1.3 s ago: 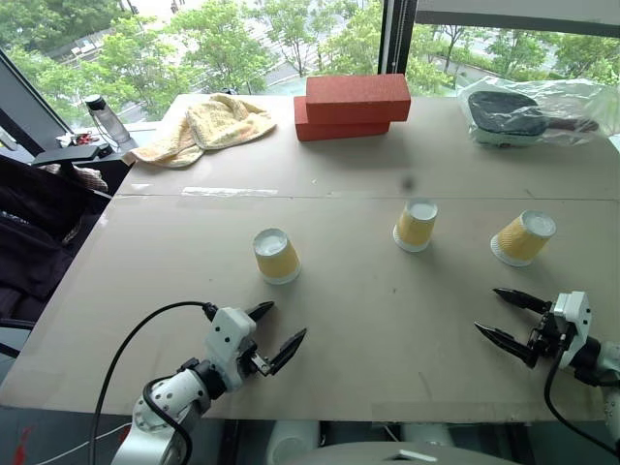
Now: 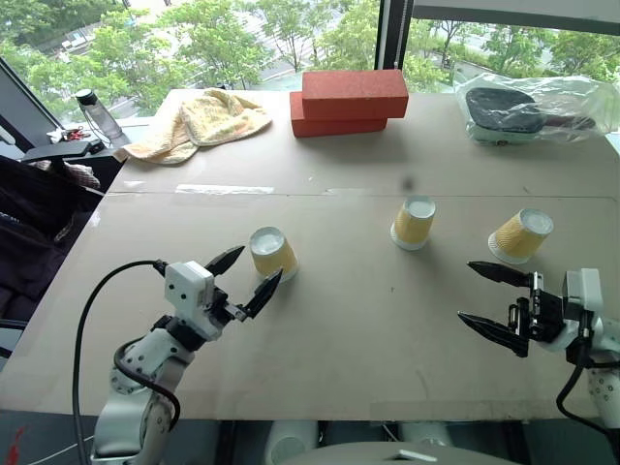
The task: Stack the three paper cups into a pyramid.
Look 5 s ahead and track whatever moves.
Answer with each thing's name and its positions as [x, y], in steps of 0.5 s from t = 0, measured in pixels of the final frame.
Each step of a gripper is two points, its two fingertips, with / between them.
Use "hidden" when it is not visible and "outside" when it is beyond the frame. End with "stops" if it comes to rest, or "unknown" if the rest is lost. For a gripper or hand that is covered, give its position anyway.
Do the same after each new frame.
yellow paper cup: [276, 255] [275, 254] [291, 253] [359, 278] [376, 292] stops
yellow paper cup: [416, 224] [416, 224] [416, 224] [412, 222] [411, 222] [409, 220] [405, 218] [406, 220] [423, 252] [434, 295] [423, 295]
left gripper: [245, 245]/[283, 268] [255, 235]/[293, 254] [277, 233]/[312, 246] [356, 253]/[380, 281] [382, 254]/[393, 299] [344, 225]/[364, 263] [314, 206]/[342, 238] [317, 211]/[344, 247] [335, 234]/[349, 282] [351, 263]/[348, 322] [352, 258]/[347, 317]
right gripper: [467, 264]/[457, 313] [459, 251]/[448, 304] [461, 253]/[449, 305] [472, 267]/[458, 317] [473, 259]/[457, 306] [445, 219]/[423, 253] [420, 189]/[394, 214] [416, 190]/[391, 213] [428, 221]/[411, 245] [435, 261]/[422, 295] [442, 257]/[425, 300]

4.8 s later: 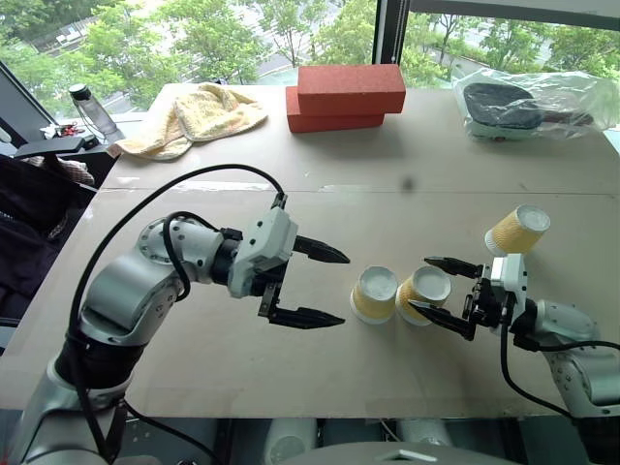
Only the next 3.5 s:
yellow paper cup: [516, 233] [516, 233] [516, 233] [516, 233] [516, 233] [496, 216] [448, 245] [423, 272]
left gripper: [351, 262]/[346, 321] [355, 254]/[350, 311] [365, 224]/[371, 274] [370, 205]/[385, 250] [372, 207]/[386, 252] [370, 210]/[384, 255] [359, 241]/[361, 299] [356, 257]/[353, 320]
right gripper: [423, 260]/[408, 301] [471, 252]/[449, 298] [524, 218]/[487, 244] [548, 207]/[505, 217] [537, 208]/[509, 215] [513, 186]/[489, 201] [454, 210]/[439, 241] [419, 235]/[412, 275]

